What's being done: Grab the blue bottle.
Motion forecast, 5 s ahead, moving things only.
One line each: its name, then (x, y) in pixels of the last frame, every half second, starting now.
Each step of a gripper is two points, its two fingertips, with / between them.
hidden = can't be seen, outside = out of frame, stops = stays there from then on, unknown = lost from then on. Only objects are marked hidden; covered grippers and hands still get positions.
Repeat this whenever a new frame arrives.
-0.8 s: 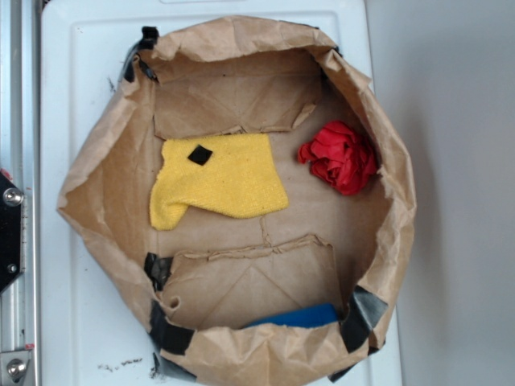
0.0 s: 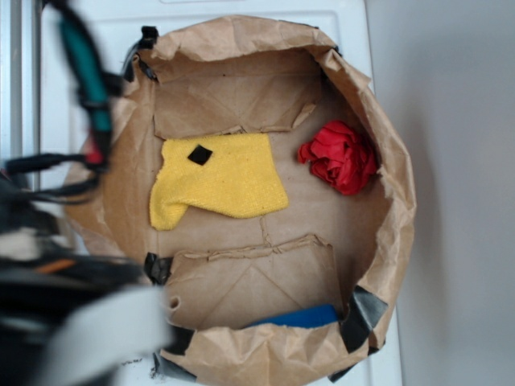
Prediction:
robot's right gripper: (72, 276)/outside (243, 272)/(265, 380) (273, 209)/(294, 297) (269, 243)/(284, 328) (270, 244)/(285, 329) (278, 226)/(297, 309) (284, 207)/(305, 288) (257, 218)/(267, 294) (238, 260)/(246, 339) (258, 283)/(274, 360) (259, 300)/(276, 380)

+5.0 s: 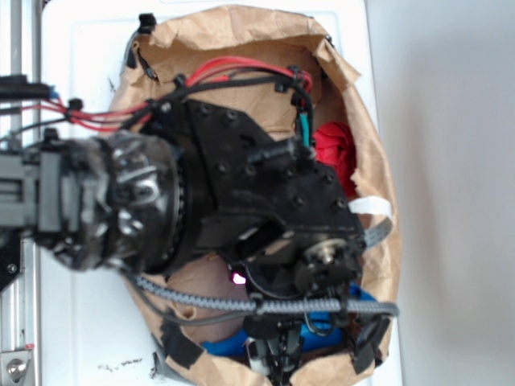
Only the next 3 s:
blue plastic bottle: (284, 332) (284, 332) (283, 334) (283, 330) (284, 306) (322, 241) (285, 182)
robot's right gripper: (259, 300)/(276, 380) (273, 303)/(290, 383) (258, 320)/outside (258, 315)/(272, 384) (272, 295)/(289, 352) (304, 229)/(333, 288) (258, 160)/(281, 230)

